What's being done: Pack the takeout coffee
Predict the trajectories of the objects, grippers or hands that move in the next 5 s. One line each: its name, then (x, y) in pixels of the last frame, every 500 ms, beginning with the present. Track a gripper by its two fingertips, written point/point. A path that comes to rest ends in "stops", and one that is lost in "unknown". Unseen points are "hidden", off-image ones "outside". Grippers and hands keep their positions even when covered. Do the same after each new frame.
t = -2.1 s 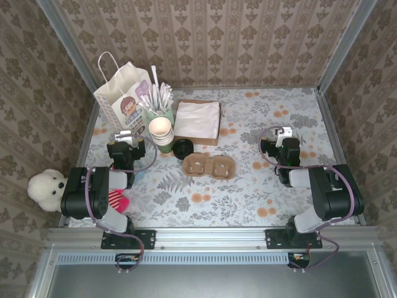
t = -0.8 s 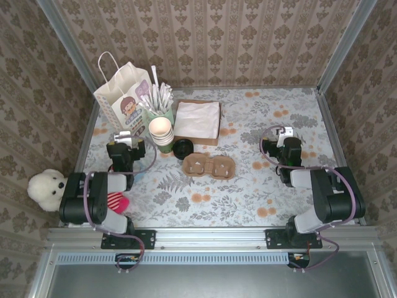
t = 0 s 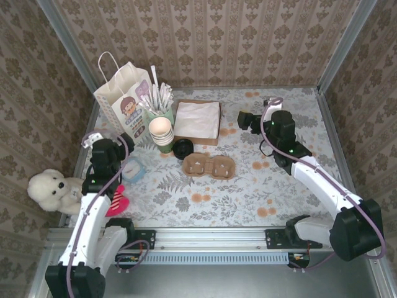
robot's left gripper: (104, 151)/(123, 137) (129, 135)/(146, 127) (142, 130)/(153, 127) (147, 130)/(152, 129) (148, 130)/(148, 129) (149, 129)/(150, 129) (143, 120)/(143, 120) (135, 120)/(141, 117) (141, 128)/(148, 126) (145, 130)/(149, 130) (146, 129)/(146, 129)
robot's right gripper: (243, 112)/(265, 112) (242, 119)/(262, 127) (226, 127)/(247, 133) (218, 135)/(240, 138) (214, 138)/(236, 139) (212, 139)/(234, 139) (212, 138)/(234, 138) (205, 141)/(227, 142) stops

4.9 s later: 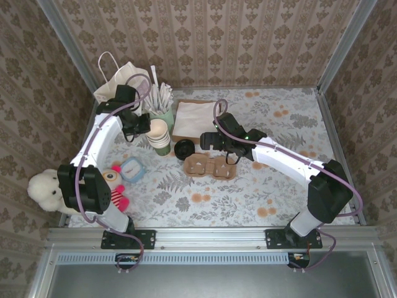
green paper cup: (158, 132) (157, 124) (150, 120) (165, 160) (177, 167) (189, 174) (191, 178) stops
brown cardboard cup carrier: (210, 166) (210, 166) (210, 166) (215, 167) (224, 164) (233, 162) stops
robot's left gripper: (146, 130)/(147, 129) (145, 121)/(145, 121) (135, 118)/(135, 118) (153, 154)/(153, 154) (164, 162)/(164, 162) (178, 168)/(180, 168) (182, 169)/(185, 170) (176, 157)/(190, 162) (140, 155)/(162, 149) stops
robot's right gripper: (205, 141)/(227, 141) (202, 141)/(223, 144) (199, 158)/(220, 162) (210, 167)/(225, 166) (220, 156)/(239, 154) (200, 140)/(222, 142) (202, 137)/(223, 141) (194, 145)/(210, 146) (189, 145)/(199, 145) (193, 146)/(197, 146) (195, 144)/(198, 143)

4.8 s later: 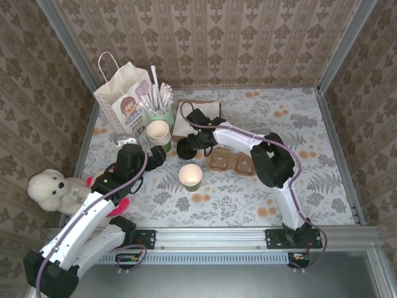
black cup lid: (187, 148) (185, 144) (182, 137) (179, 130) (178, 132) (181, 130) (181, 128) (182, 128) (182, 129) (181, 131) (176, 136)
robot's left gripper: (138, 158)/(159, 150) (138, 157)/(158, 148) (158, 149)/(173, 142) (165, 137)/(176, 134) (171, 135)/(173, 135) (171, 129)/(173, 129) (174, 125)/(175, 126) (174, 124)/(175, 125) (174, 125)/(176, 126) (171, 125)/(177, 130) (141, 121)/(158, 126)
robot's right gripper: (195, 146)/(198, 145) (192, 142)/(194, 141) (189, 133)/(192, 132) (188, 128)/(190, 128) (184, 129)/(192, 128) (187, 127)/(202, 117) (177, 134)/(185, 122) (178, 131)/(183, 123) (181, 129)/(185, 123) (183, 127)/(185, 123) (175, 128)/(175, 123)

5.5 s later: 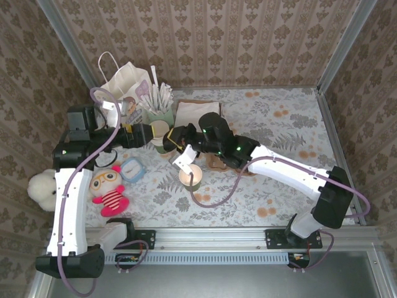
black cup lid: (171, 140) (169, 147) (168, 149) (169, 149) (170, 153) (169, 150) (173, 156) (176, 162) (179, 168) (183, 169) (186, 170)
robot's left gripper: (137, 128)/(154, 129) (147, 140)/(158, 145) (155, 145)/(161, 147) (160, 146)/(164, 147) (163, 150)/(163, 151) (161, 146)/(161, 146) (155, 145)/(155, 145) (158, 158)/(158, 158) (170, 167)/(170, 167) (174, 170)/(174, 170) (177, 172)/(177, 172)
robot's right gripper: (171, 139)/(168, 136) (168, 149)/(165, 148) (166, 150)/(164, 149) (167, 151)/(164, 150) (168, 155)/(165, 154) (171, 158)/(160, 153) (172, 164)/(176, 137) (197, 142)/(220, 143) (202, 151)/(223, 156) (203, 159)/(221, 164) (201, 163)/(218, 167)

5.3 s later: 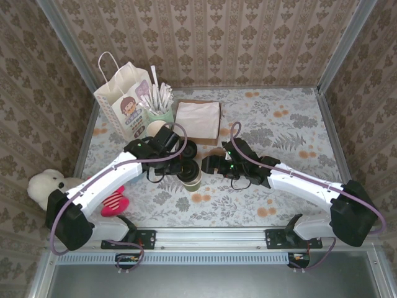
robot's left gripper: (178, 169)/(178, 169) (180, 170)/(180, 170) (181, 171)/(181, 171) (181, 172)/(181, 172) (181, 173)/(181, 173) (184, 173)/(184, 173) (184, 173)/(184, 173) (185, 173)/(185, 173) (185, 176)/(185, 176) (185, 173)/(185, 173) (186, 171)/(186, 171)
robot's right gripper: (203, 166)/(220, 170) (203, 167)/(219, 171) (202, 167)/(218, 171) (201, 168)/(217, 172) (201, 169)/(217, 173) (201, 172)/(216, 176) (203, 175)/(217, 178) (202, 176)/(217, 180) (203, 177)/(218, 182) (203, 175)/(220, 181) (205, 162)/(220, 169)

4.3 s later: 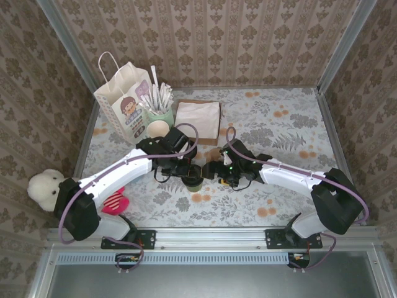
robot's right gripper: (203, 176)/(219, 182) (206, 163)/(221, 170) (201, 165)/(215, 172) (198, 165)/(214, 170) (198, 167)/(214, 169) (192, 177)/(207, 171) (193, 181)/(209, 172) (198, 184)/(214, 177) (197, 179)/(212, 172) (194, 179)/(208, 166) (199, 180)/(213, 168)

